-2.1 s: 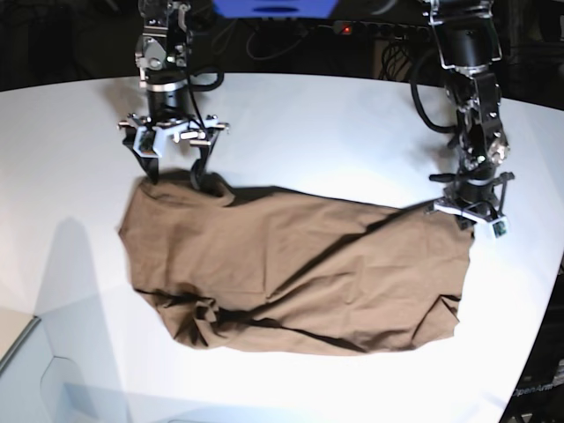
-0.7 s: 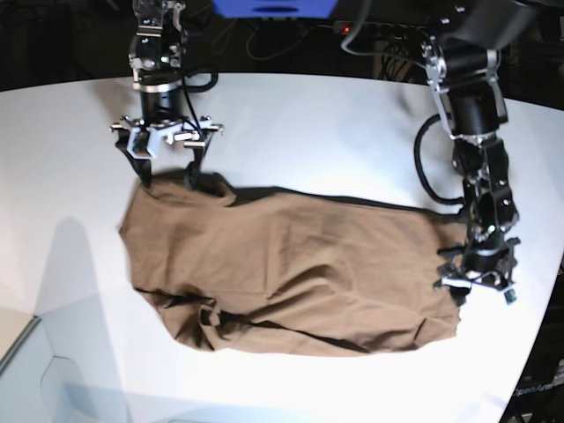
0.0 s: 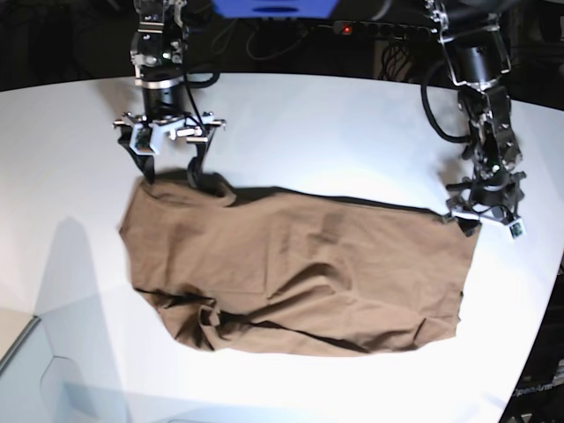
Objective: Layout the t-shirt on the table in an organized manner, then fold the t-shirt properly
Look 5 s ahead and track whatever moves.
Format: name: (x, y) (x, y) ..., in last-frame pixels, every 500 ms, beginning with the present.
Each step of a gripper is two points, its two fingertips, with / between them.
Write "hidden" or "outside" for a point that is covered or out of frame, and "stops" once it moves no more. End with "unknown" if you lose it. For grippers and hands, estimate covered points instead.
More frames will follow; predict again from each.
brown t-shirt: (291, 269) (291, 269) (291, 268) (292, 268) (295, 269) (301, 273) (301, 284) (290, 343) (282, 382) (280, 312) (279, 256)
robot's left gripper: (490, 219)/(465, 232) (466, 233)/(464, 234) (470, 232)/(468, 233) (470, 232)/(468, 233) (469, 221)/(467, 222) (502, 287)/(500, 288) (500, 285)/(498, 286) outside outside (468, 264)/(466, 266) (455, 201)/(453, 203)
robot's right gripper: (194, 181)/(156, 179) (176, 183)/(137, 179) (174, 189)/(137, 188) (174, 180)/(138, 178) (151, 177)/(149, 177) (123, 267)/(121, 267) (126, 230)/(124, 231) outside outside (112, 243)/(110, 243) (130, 185)/(121, 188)

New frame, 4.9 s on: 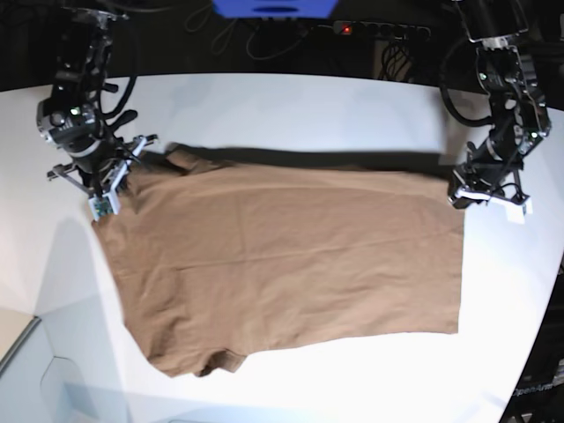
brown t-shirt: (279, 256) (279, 255) (278, 254) (278, 253) (278, 253) (278, 253) (273, 249) (268, 244) (264, 237) stops
robot's left gripper: (456, 204)/(454, 205) (462, 189)/(447, 198) (478, 227)/(468, 241) (462, 206)/(449, 219) (462, 201)/(449, 214) (462, 202)/(449, 215) (462, 201)/(449, 214) (461, 202)/(449, 215) (463, 198)/(450, 211) (470, 196)/(458, 208) (462, 179)/(451, 191)
robot's right gripper: (124, 185)/(122, 186) (95, 176)/(64, 177) (114, 153)/(84, 152) (145, 195)/(113, 201) (153, 199)/(123, 205) (155, 204)/(132, 209) (153, 196)/(152, 196) (145, 135)/(143, 135) (168, 115)/(142, 119) (118, 130)/(93, 130) (121, 128)/(96, 128)

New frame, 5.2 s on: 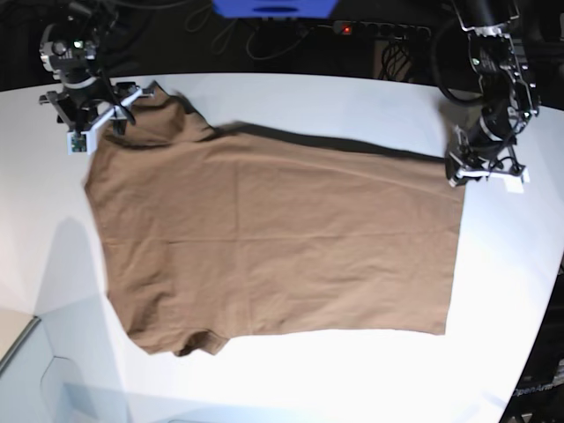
brown t-shirt: (264, 234) (266, 223) (266, 221) (266, 221) (266, 231) (266, 231) (266, 232) (266, 232) (266, 231) (268, 230) (271, 227)
robot's left gripper: (457, 178)/(453, 183) (453, 154)/(451, 156) (471, 133)/(461, 141) (441, 217)/(432, 225) (420, 285)/(409, 291) (467, 260)/(455, 266) (496, 168)/(486, 176) (476, 171)/(466, 178) (467, 176)/(457, 183) (460, 164)/(458, 164) (459, 137)/(458, 137)
robot's right gripper: (121, 128)/(96, 128) (125, 129)/(100, 129) (130, 131)/(105, 131) (132, 130)/(106, 131) (130, 130)/(105, 130) (129, 130)/(104, 131) (130, 137)/(105, 138) stops

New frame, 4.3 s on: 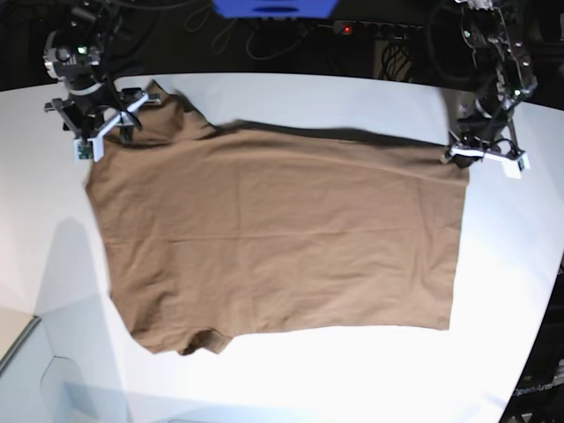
brown t-shirt: (267, 231) (270, 228) (273, 225) (273, 225) (273, 225) (274, 224) (275, 223) (276, 222) (277, 221) (281, 225) (284, 239)
robot's left gripper: (460, 165)/(458, 165) (455, 151)/(454, 152) (470, 119)/(458, 128) (468, 102)/(451, 116) (449, 113)/(431, 125) (438, 118)/(436, 119) (447, 120)/(446, 120) (447, 120)/(446, 121) (447, 122)/(446, 123) (468, 158)/(467, 159) (469, 185)/(469, 186)
robot's right gripper: (129, 136)/(104, 136) (130, 138)/(104, 138) (128, 138)/(103, 138) (132, 135)/(98, 136) (122, 132)/(89, 131) (126, 120)/(93, 120) (139, 113)/(107, 112) (148, 117)/(116, 114) (133, 114)/(131, 114) (119, 141)/(117, 141) (122, 183)/(120, 183)

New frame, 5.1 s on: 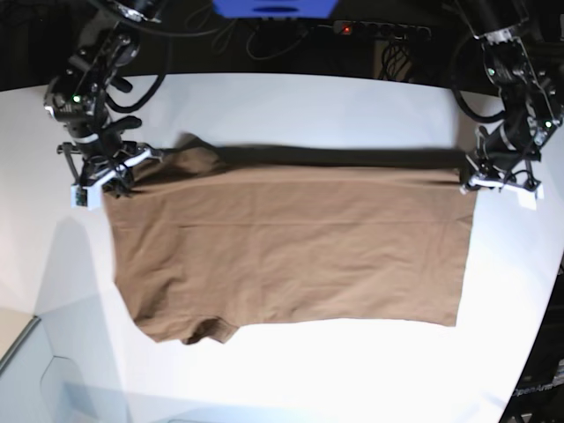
brown t-shirt: (285, 242) (286, 246) (287, 250) (287, 251) (287, 251) (287, 251) (287, 251) (287, 249) (285, 231) (291, 194) (289, 187)
robot's left gripper: (468, 186)/(467, 187) (468, 206)/(468, 207) (464, 211)/(464, 212) (464, 219)/(463, 220) (471, 201)/(458, 219) (480, 184)/(468, 202) (489, 182)/(474, 199) (470, 189)/(468, 190) (473, 171)/(471, 172) (487, 142)/(486, 143) (487, 139)/(486, 140)
robot's right gripper: (127, 187)/(125, 187) (129, 217)/(128, 216) (133, 237)/(131, 236) (144, 230)/(141, 230) (135, 234)/(111, 231) (135, 202)/(112, 200) (121, 191)/(99, 187) (124, 188)/(103, 184) (111, 154)/(108, 153) (113, 116)/(110, 116) (116, 103)/(113, 102)

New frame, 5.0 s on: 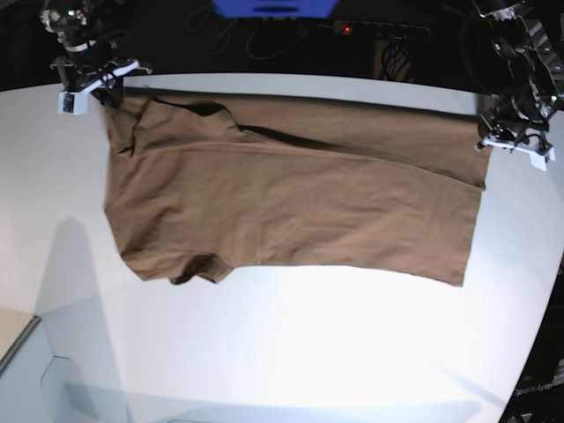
robot's left gripper: (487, 139)/(486, 140) (491, 127)/(477, 136) (523, 148)/(499, 164) (523, 195)/(483, 214) (514, 233)/(468, 242) (507, 250)/(462, 259) (489, 256)/(444, 263) (481, 264)/(443, 269) (478, 261)/(449, 267) (454, 266)/(452, 266) (445, 267)/(443, 267)
robot's right gripper: (116, 103)/(113, 102) (107, 107)/(88, 101) (76, 146)/(47, 134) (142, 222)/(106, 226) (134, 261)/(103, 262) (151, 265)/(121, 267) (163, 258)/(134, 259) (162, 257)/(136, 258) (163, 256)/(137, 257) (151, 255)/(149, 255) (139, 261)/(136, 262)

